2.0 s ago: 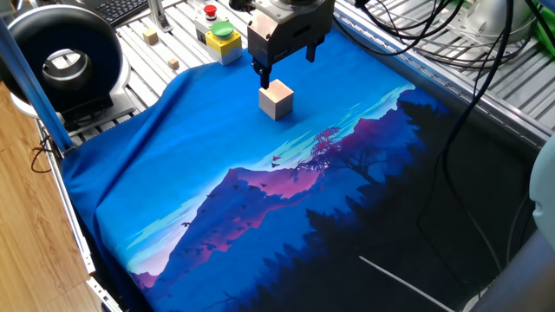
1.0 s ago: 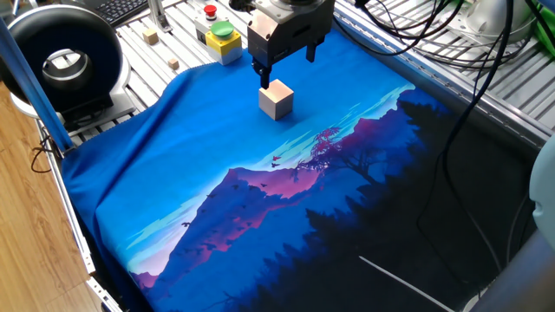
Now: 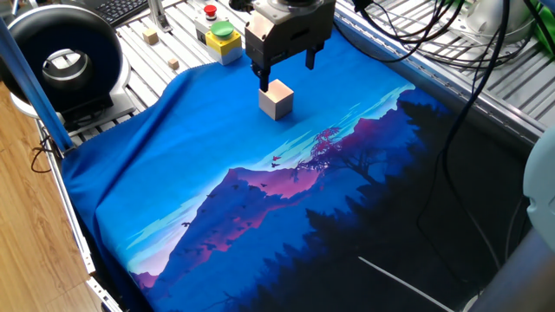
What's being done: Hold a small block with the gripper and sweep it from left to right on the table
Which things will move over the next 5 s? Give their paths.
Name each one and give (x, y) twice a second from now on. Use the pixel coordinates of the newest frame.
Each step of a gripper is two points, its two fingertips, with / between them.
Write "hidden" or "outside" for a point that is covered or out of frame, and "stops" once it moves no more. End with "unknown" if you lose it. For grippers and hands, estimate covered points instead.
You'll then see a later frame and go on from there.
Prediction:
gripper: (288, 79)/(291, 78) (289, 79)/(292, 78) (290, 79)/(293, 78) (292, 77)/(295, 76) (296, 75)/(298, 74) (299, 72)/(302, 71) (301, 69)/(303, 68) (296, 60)/(298, 59) (296, 65)/(299, 64) (282, 63)/(285, 62) (268, 61)/(277, 56)

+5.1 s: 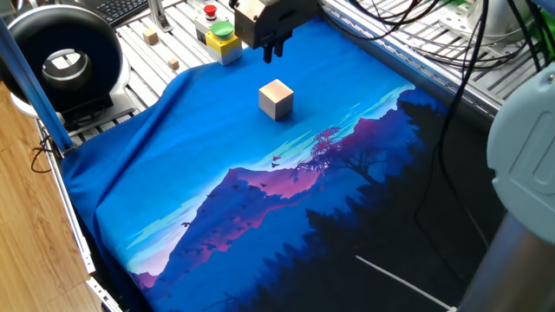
gripper: (265, 62)/(280, 53) (272, 62)/(287, 53) (277, 63)/(291, 52) (270, 65)/(290, 48) (280, 63)/(298, 43) (291, 71)/(310, 52) (288, 73)/(302, 60) (267, 70)/(281, 60) (259, 66)/(273, 55) (258, 65)/(272, 54) (260, 61)/(273, 49)

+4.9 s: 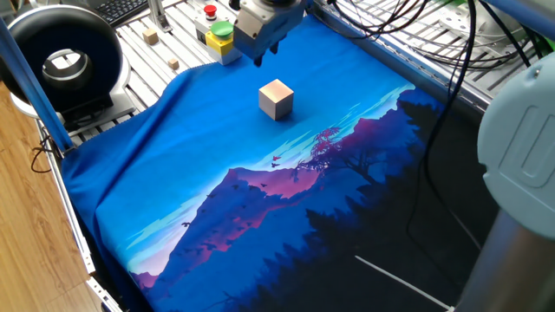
gripper: (258, 62)/(272, 51) (256, 64)/(275, 47) (261, 70)/(285, 47) (265, 75)/(291, 55) (263, 79)/(292, 61) (261, 82)/(289, 64) (260, 84)/(287, 66) (259, 89)/(286, 70) (258, 95)/(284, 77) (256, 100)/(282, 82) (259, 100)/(278, 87)

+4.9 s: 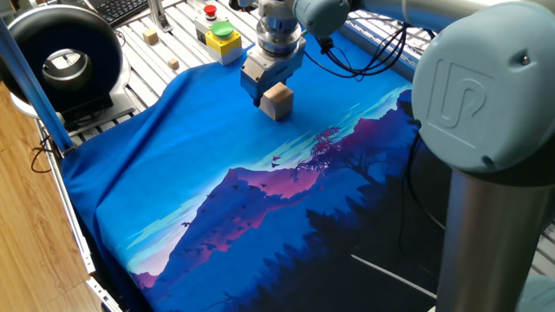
wooden cube block: (276, 100) (275, 102) (274, 103) (273, 104) (270, 106) (267, 109) (260, 113) (253, 117) (249, 120) (246, 126) (244, 130)
gripper: (259, 100)/(278, 86) (262, 99)/(277, 89) (264, 99)/(277, 90) (262, 100)/(275, 91) (259, 102)/(272, 94) (252, 106)/(266, 98) (243, 110)/(264, 98) (235, 114)/(257, 102) (229, 117)/(252, 106) (229, 123)/(251, 111) (227, 130)/(250, 117)

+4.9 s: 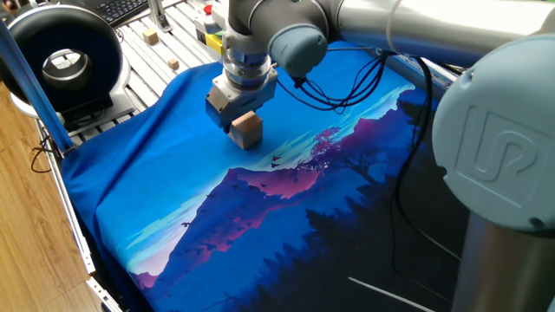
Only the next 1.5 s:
wooden cube block: (245, 129) (240, 133) (235, 138) (231, 141)
gripper: (228, 128)/(251, 115) (222, 133)/(246, 121) (216, 137)/(240, 125) (211, 138)/(238, 126)

